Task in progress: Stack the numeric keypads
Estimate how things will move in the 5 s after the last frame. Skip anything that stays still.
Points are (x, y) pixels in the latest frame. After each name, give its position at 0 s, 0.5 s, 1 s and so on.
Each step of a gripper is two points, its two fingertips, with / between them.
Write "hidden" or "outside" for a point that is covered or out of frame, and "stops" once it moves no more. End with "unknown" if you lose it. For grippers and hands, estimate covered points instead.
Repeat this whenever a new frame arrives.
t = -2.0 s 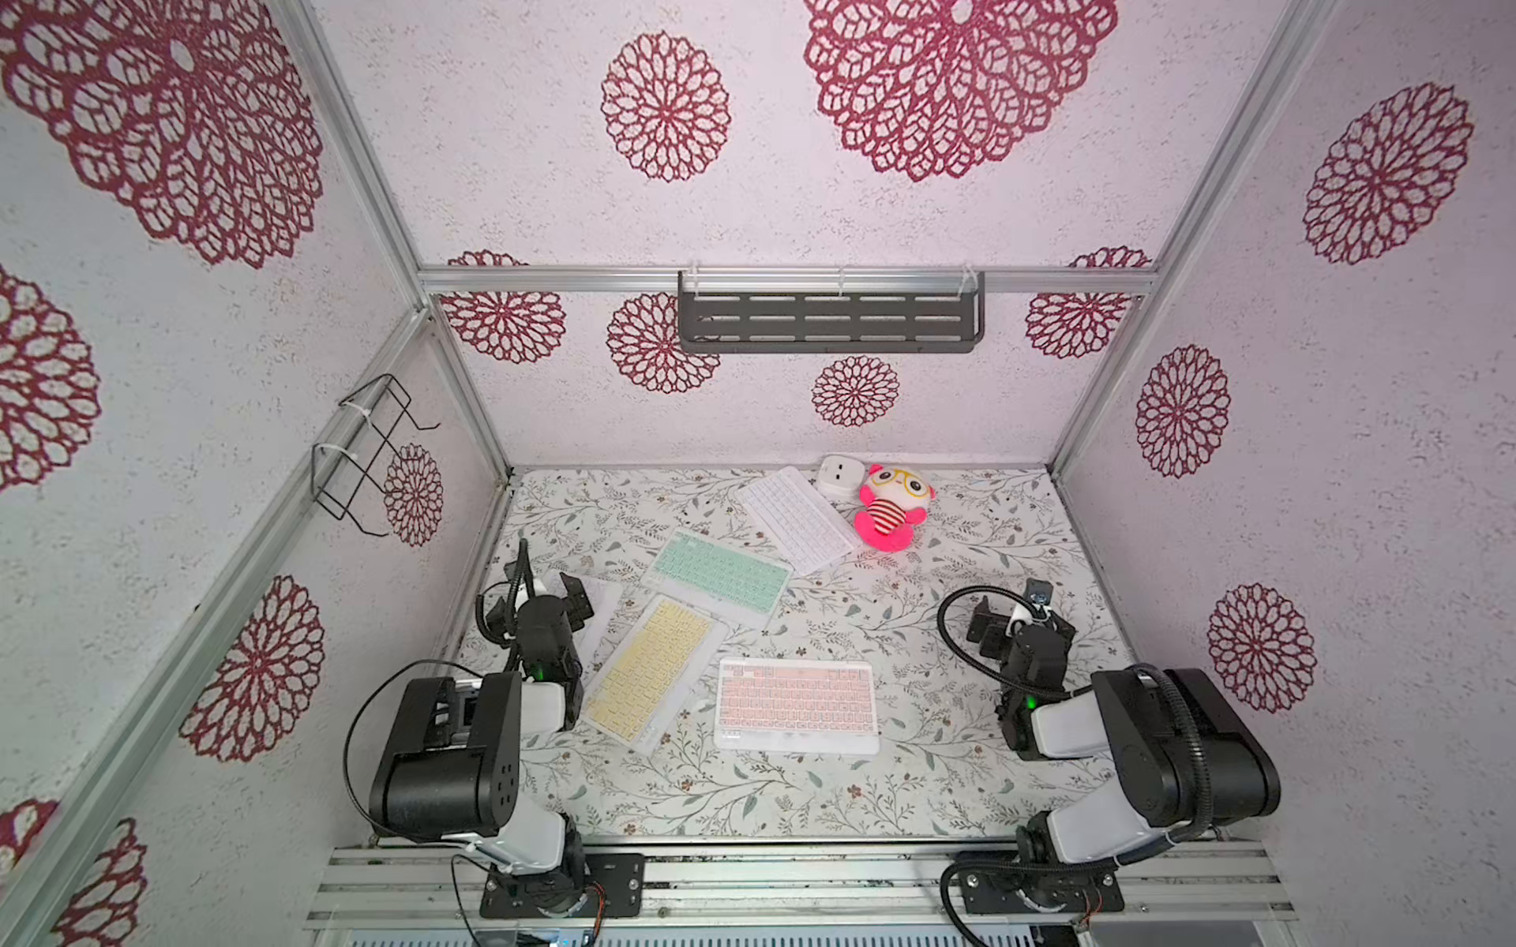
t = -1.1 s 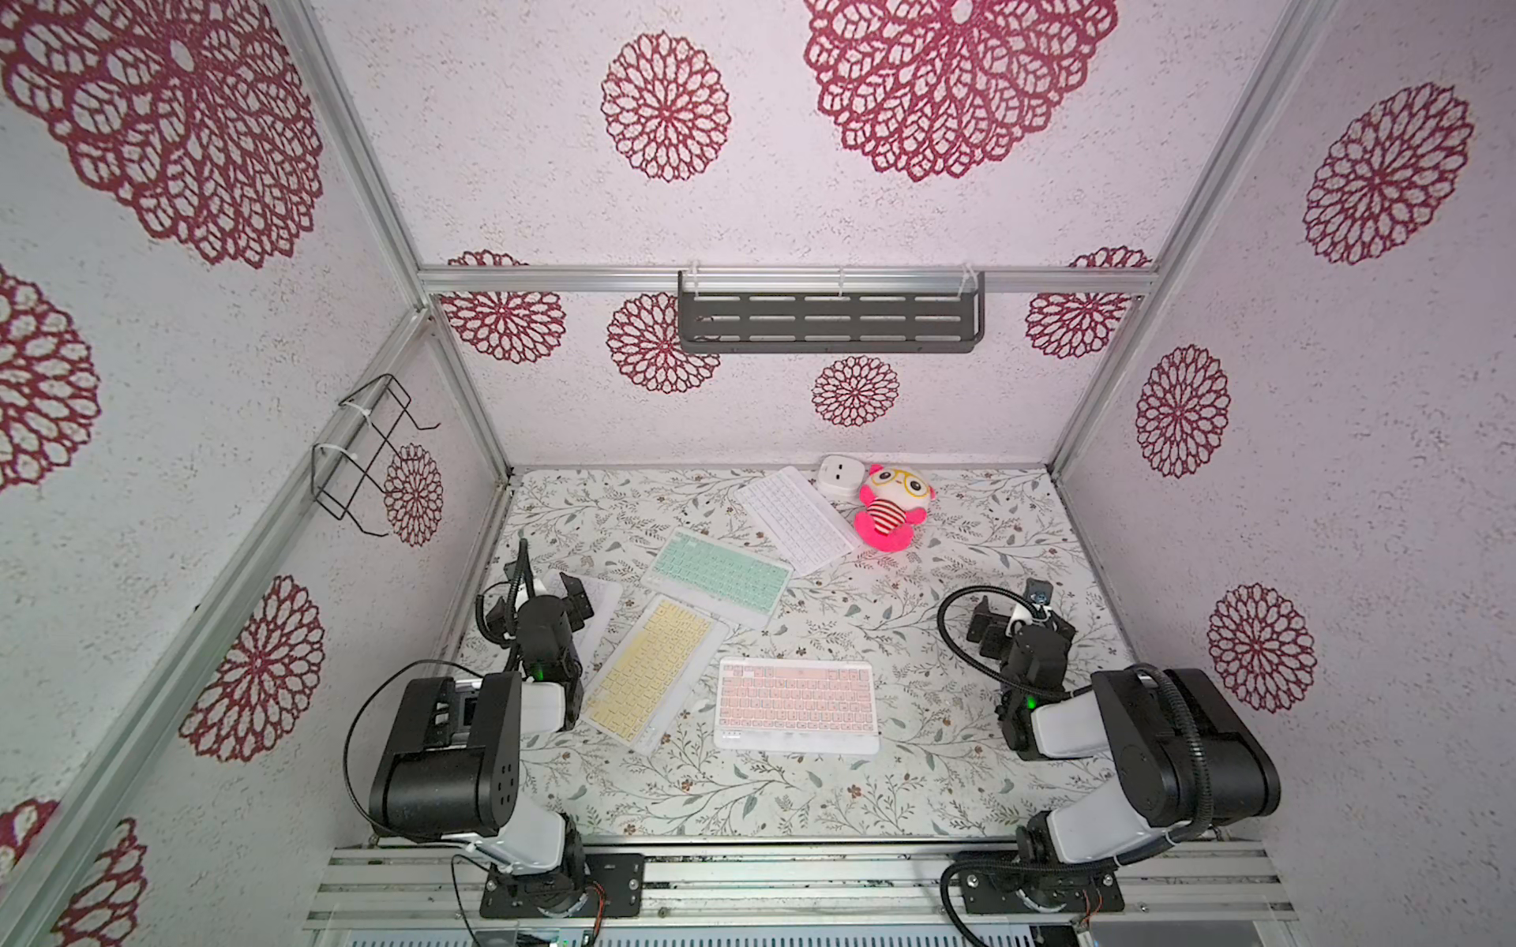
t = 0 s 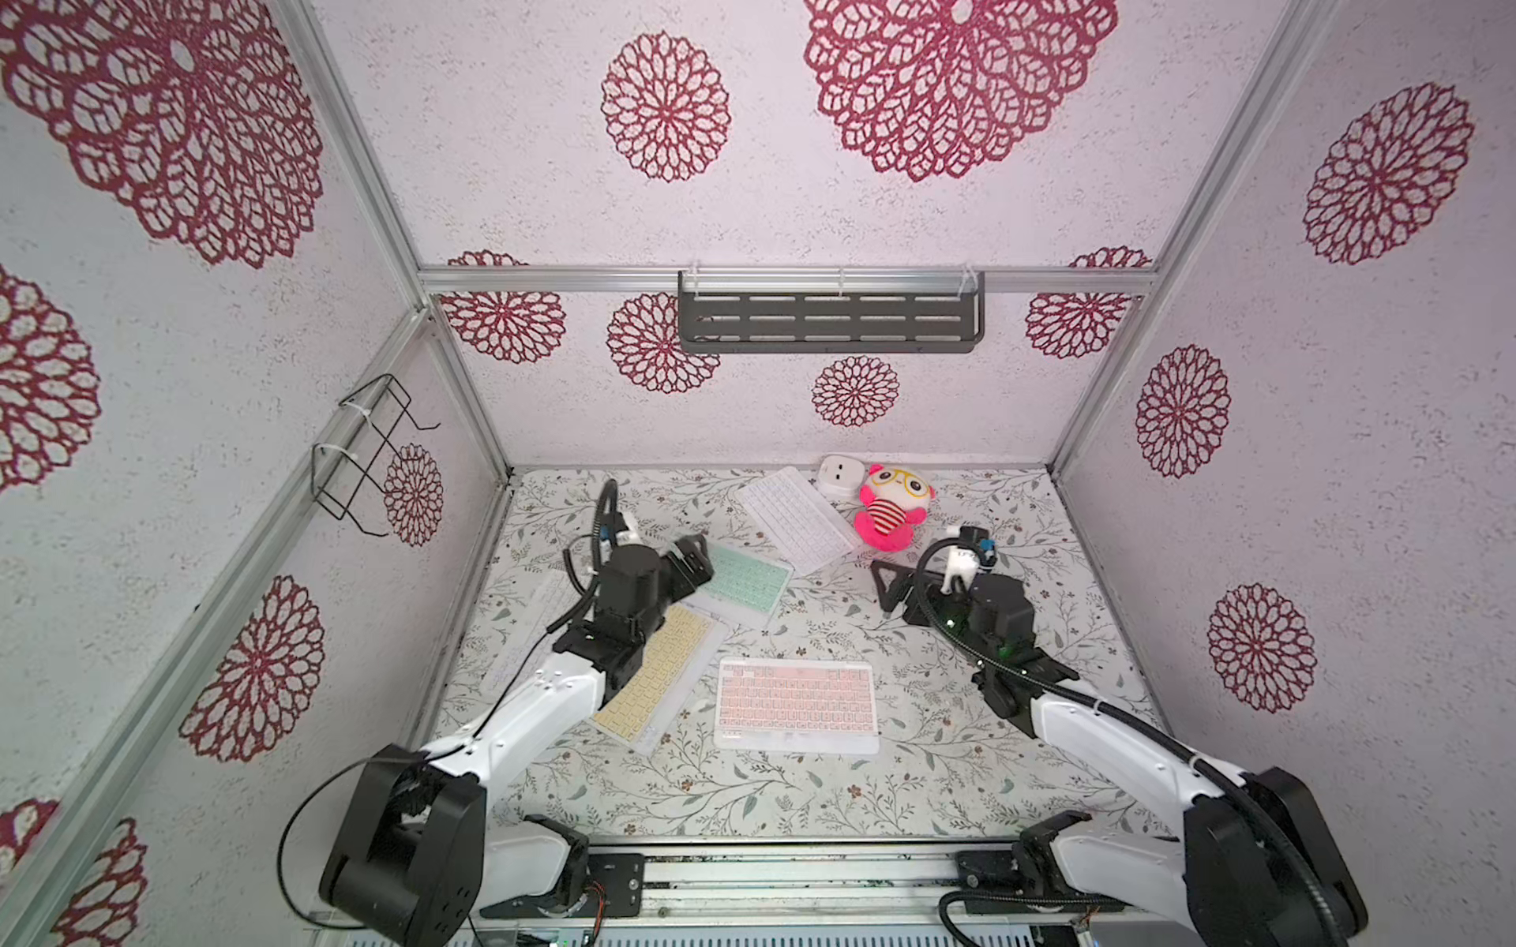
green keyboard: (718, 575) (718, 575) (718, 575) (718, 575) (725, 575) (741, 580) (746, 582) (749, 582) (803, 599) (839, 608) (841, 606)
robot's left gripper: (653, 562)/(699, 536) (697, 585)/(731, 552) (655, 555)/(709, 538) (633, 552)/(679, 533) (647, 569)/(692, 551) (667, 568)/(712, 552) (676, 566)/(719, 548) (679, 563)/(720, 541) (760, 593)/(798, 572) (754, 587)/(801, 571) (761, 606)/(812, 598)
robot's right gripper: (876, 563)/(918, 571) (826, 577)/(857, 595) (810, 576)/(854, 597) (767, 581)/(815, 595) (749, 579)/(796, 595) (755, 576)/(800, 593) (769, 567)/(806, 589) (773, 566)/(806, 590) (782, 529)/(808, 550) (865, 549)/(914, 570) (878, 594)/(930, 610)

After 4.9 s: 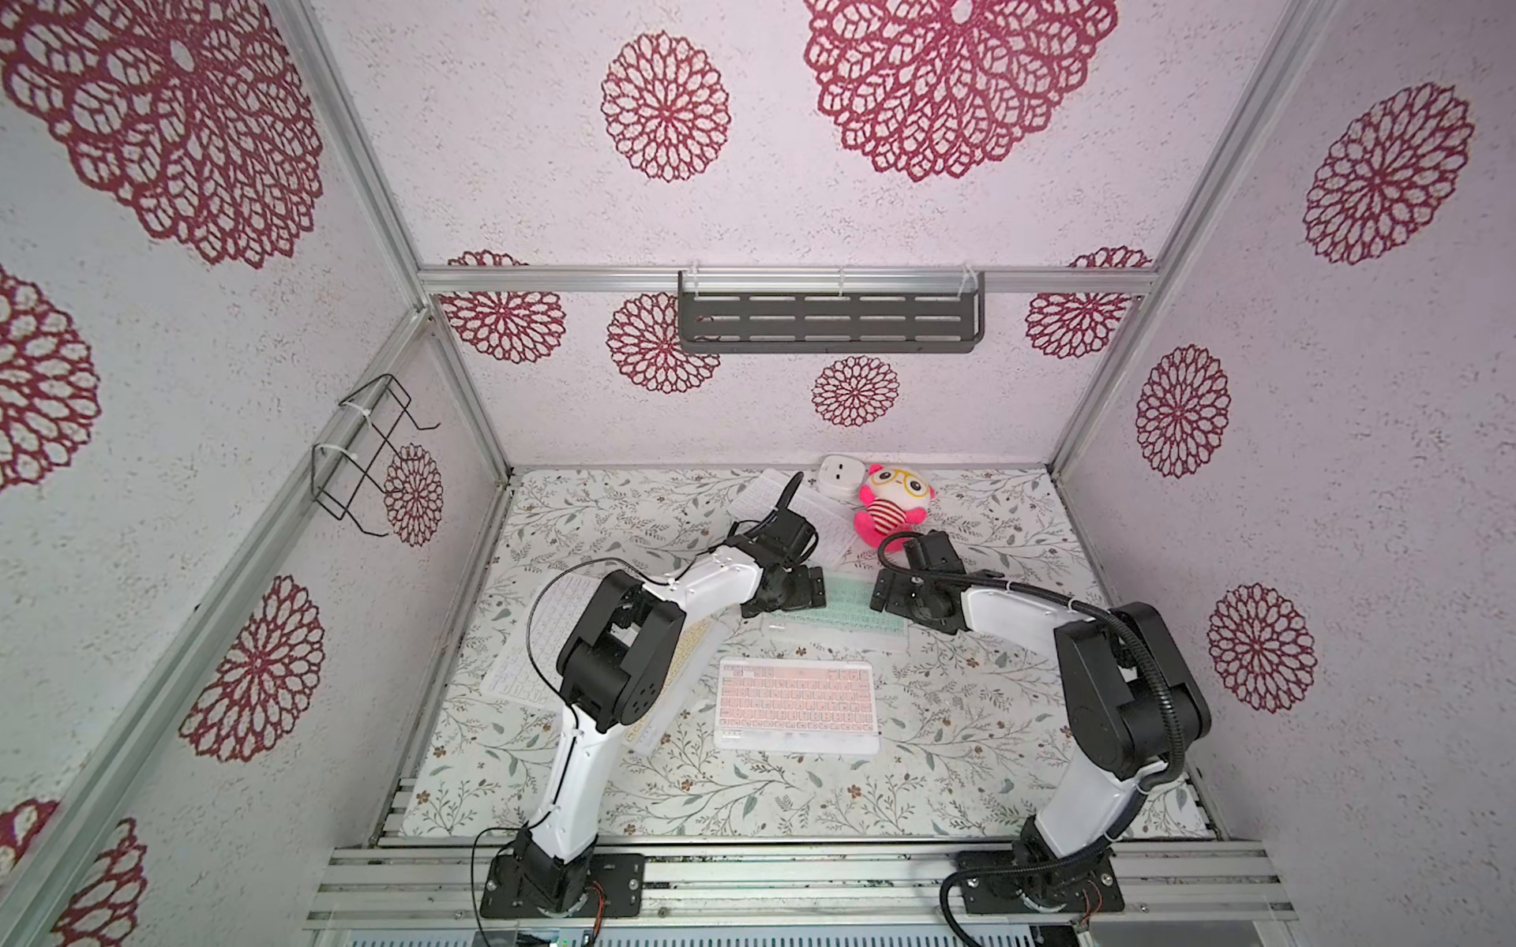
green keyboard: (841, 606) (841, 606) (843, 604) (842, 604) (842, 602) (836, 597) (848, 590) (857, 590) (853, 579) (848, 569) (843, 563)
robot's right gripper: (880, 594)/(931, 611) (870, 598)/(920, 614) (862, 598)/(913, 612) (859, 595)/(904, 609) (864, 588)/(899, 608) (871, 585)/(893, 608) (867, 582)/(874, 608) (868, 602)/(879, 619) (880, 601)/(883, 606) (882, 583)/(883, 586) (880, 566)/(881, 569)

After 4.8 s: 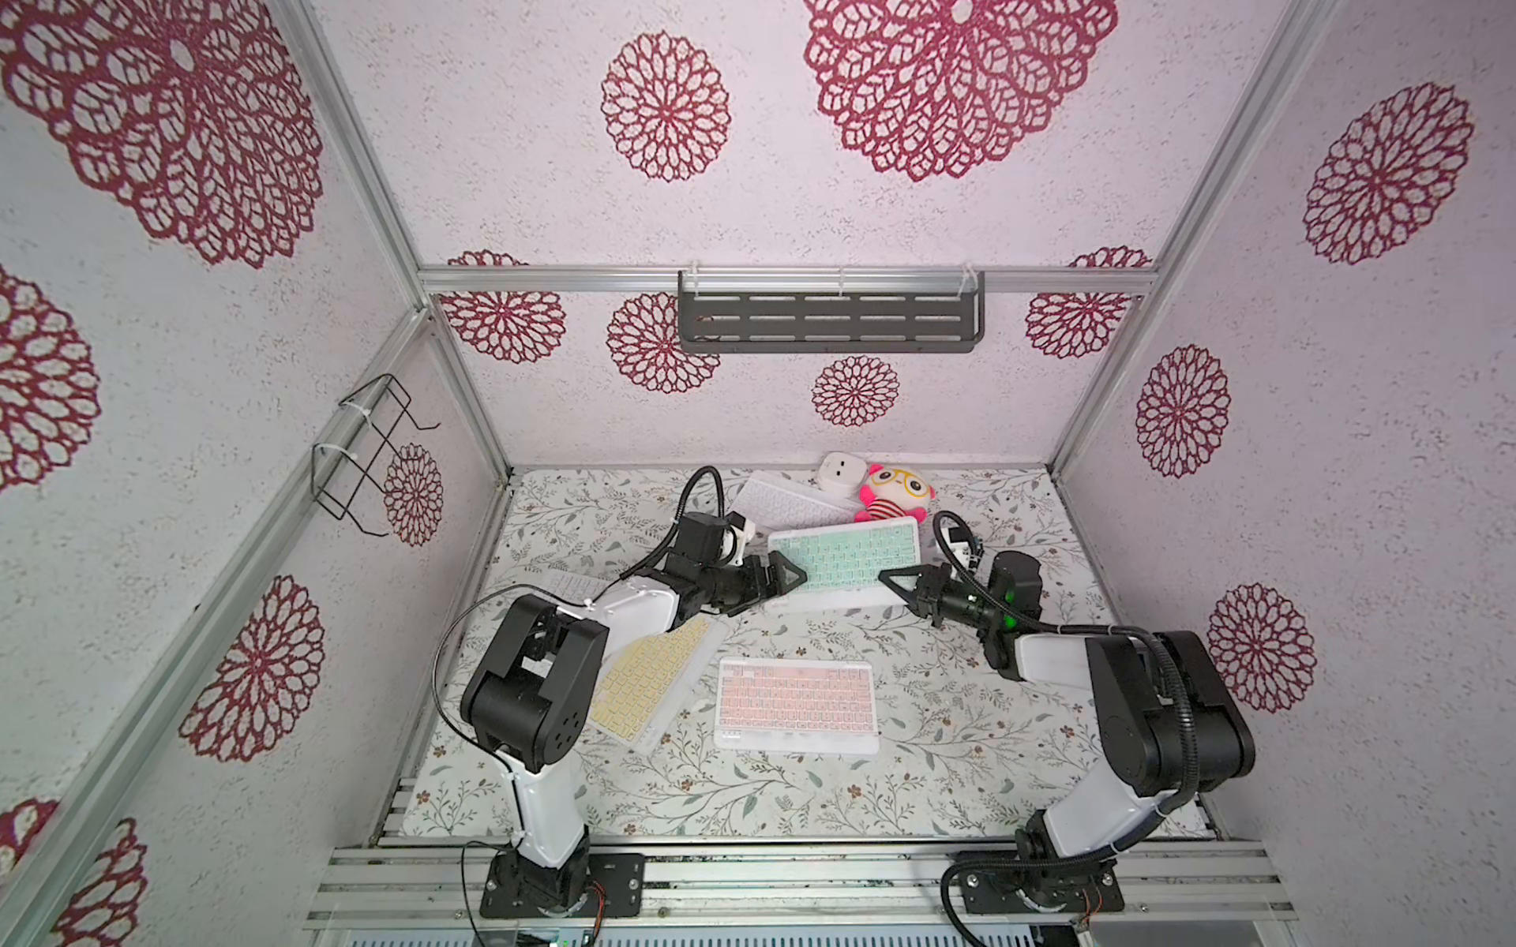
green keyboard: (846, 563) (841, 563) (832, 578) (812, 630) (801, 682) (800, 696) stops
robot's left gripper: (769, 593)/(805, 577) (786, 586)/(803, 576) (785, 592)/(789, 589) (772, 639)/(774, 639) (757, 698)/(760, 697) (751, 711)/(758, 707) (733, 710)/(761, 695) (731, 707)/(765, 689) (729, 706)/(764, 687) (715, 705)/(755, 686) (703, 705)/(753, 687)
robot's right gripper: (880, 574)/(881, 577) (881, 570)/(881, 573) (881, 573)/(879, 590) (874, 603)/(893, 621) (864, 662)/(894, 680) (843, 677)/(879, 693) (839, 683)/(877, 698) (837, 665)/(875, 681) (833, 664)/(871, 679) (833, 666)/(872, 680) (844, 681)/(888, 695)

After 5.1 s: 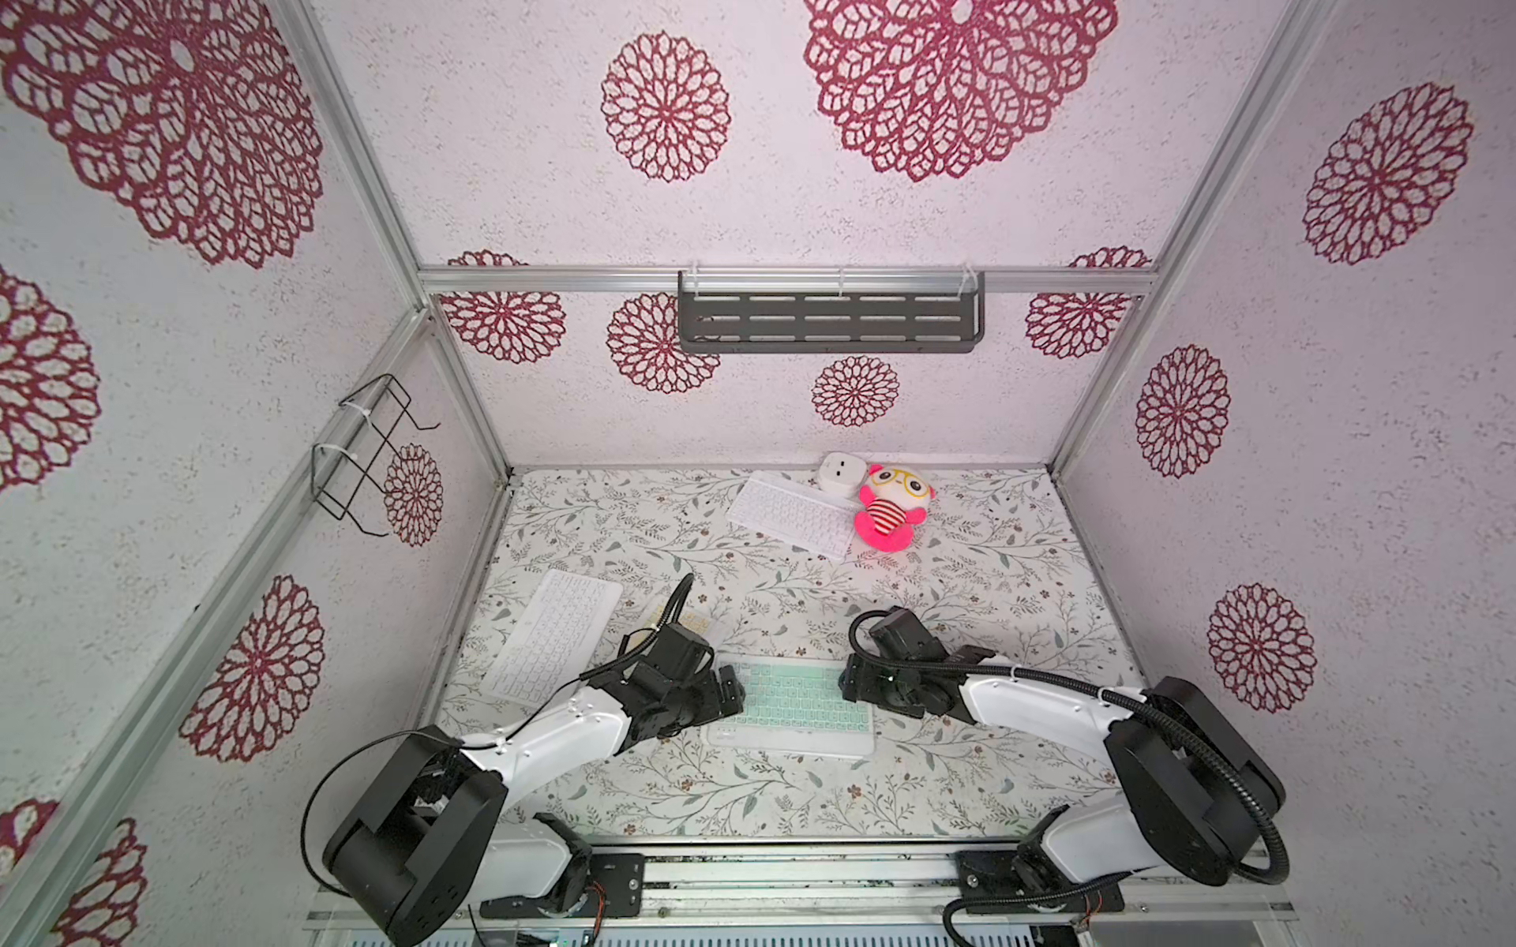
green keyboard: (791, 701) (794, 701) (796, 701) (804, 705) (822, 717) stops
yellow keyboard: (651, 670) (651, 670) (651, 670) (651, 670) (651, 670) (651, 670) (651, 670) (651, 670) (651, 670) (653, 668) (680, 645)
pink keyboard: (791, 708) (794, 708) (796, 708) (804, 710) (822, 722) stops
robot's left gripper: (691, 711)/(743, 693) (693, 715)/(746, 697) (714, 710)/(768, 694) (720, 714)/(775, 699) (741, 723)/(796, 710) (744, 726)/(799, 711) (733, 735)/(791, 721) (658, 726)/(713, 695) (575, 772)/(615, 715) (587, 747)/(623, 692) (618, 686)/(659, 644)
robot's right gripper: (841, 683)/(885, 695) (832, 686)/(877, 697) (829, 688)/(874, 697) (832, 694)/(879, 701) (851, 704)/(899, 710) (857, 715)/(906, 722) (856, 717)/(906, 723) (849, 667)/(900, 670) (742, 599)/(782, 584) (715, 609)/(750, 591) (711, 623)/(745, 605)

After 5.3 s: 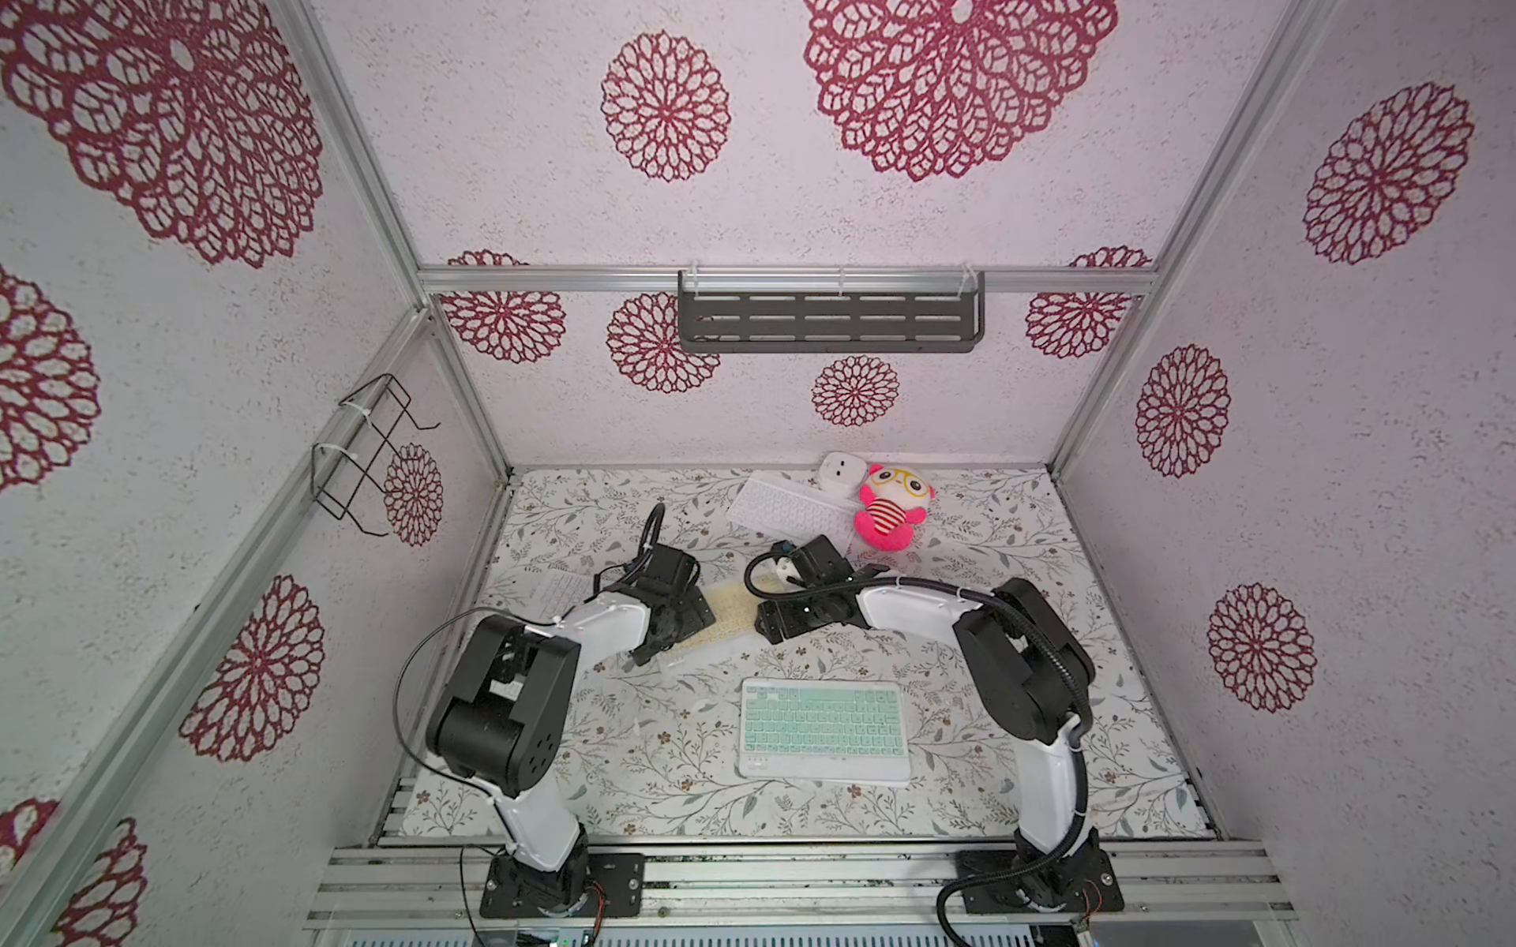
yellow keyboard: (706, 623) (789, 616) (805, 613) (805, 611) (801, 608) (799, 606) (799, 607) (809, 609) (820, 611) (821, 604) (820, 594)
robot's left gripper: (655, 645)/(702, 617) (723, 617)/(771, 596) (707, 638)/(760, 624) (730, 621)/(781, 609) (732, 618)/(781, 605) (729, 609)/(777, 595) (717, 601)/(766, 588) (735, 599)/(782, 586) (745, 602)/(791, 589) (732, 624)/(777, 607) (723, 640)/(760, 618)
robot's right gripper: (755, 628)/(794, 615) (823, 637)/(868, 635) (841, 618)/(887, 625) (828, 608)/(872, 615) (830, 596)/(868, 604) (832, 599)/(863, 605) (835, 597)/(852, 611) (822, 615)/(829, 632) (840, 624)/(845, 636) (842, 615)/(844, 619) (846, 611)/(847, 613)

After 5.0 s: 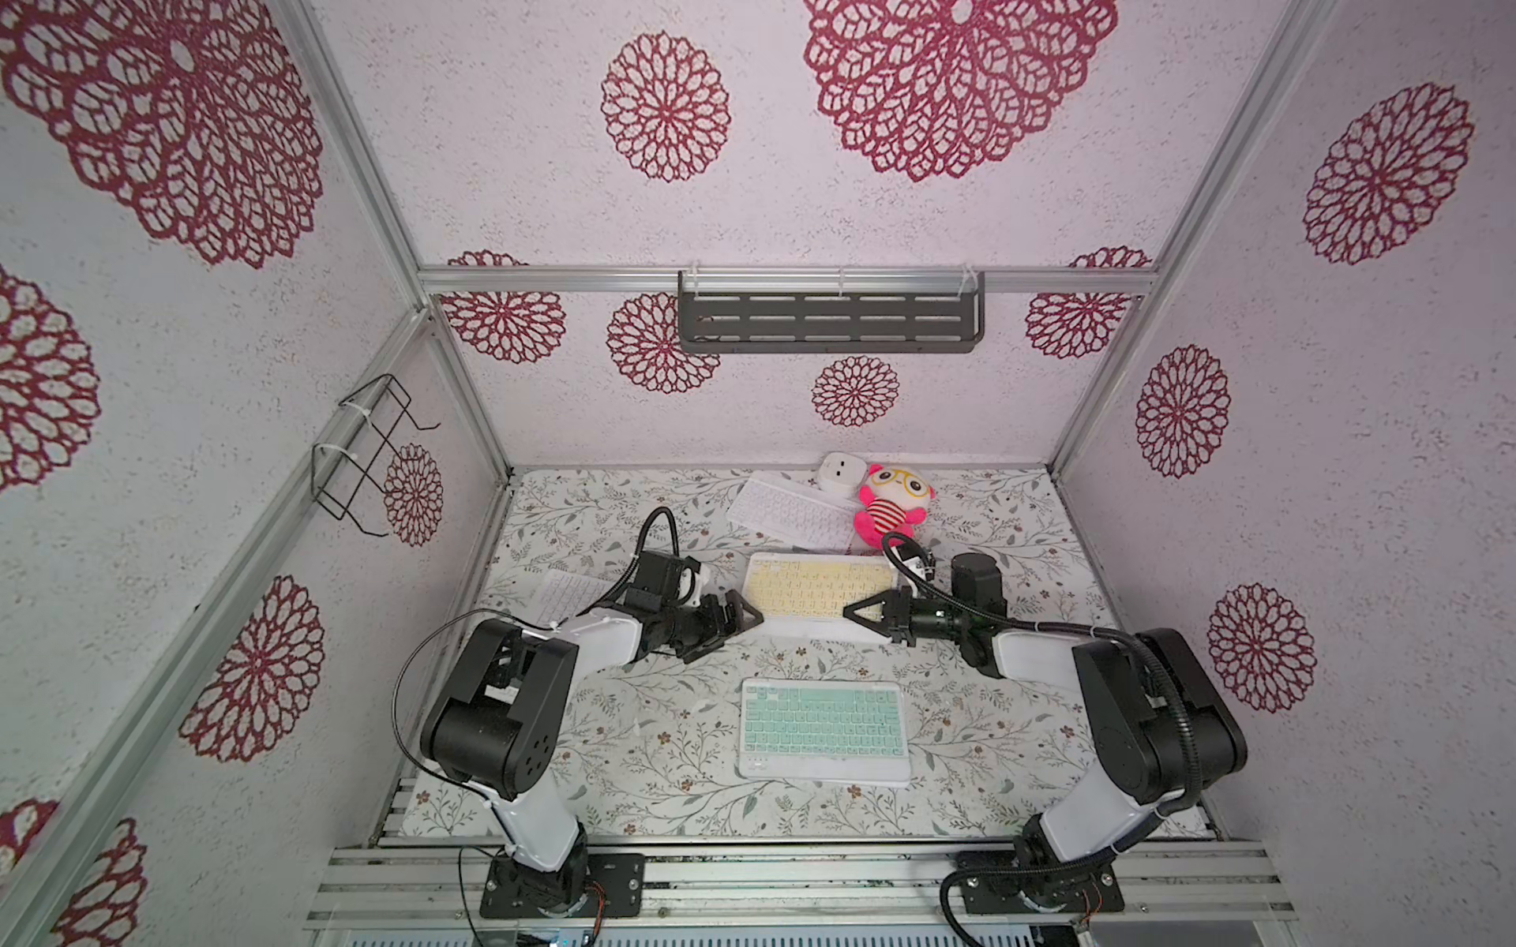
yellow keyboard: (820, 594) (818, 600) (817, 601) (821, 623) (825, 664) (830, 700) (832, 706) (827, 708) (827, 715) (827, 724) (827, 732)
robot's left gripper: (723, 640)/(760, 618) (749, 612)/(766, 601) (754, 601)/(759, 597) (758, 612)/(760, 611) (757, 670)/(758, 669) (774, 700)/(775, 698) (775, 704)/(777, 703) (767, 705)/(768, 703) (772, 710)/(774, 709) (758, 724)/(774, 711) (738, 732)/(774, 708)
robot's right gripper: (846, 611)/(847, 613) (846, 621)/(847, 623) (847, 624)/(850, 630) (847, 619)/(857, 635) (871, 643)/(910, 662) (869, 684)/(915, 702) (860, 703)/(908, 720) stops

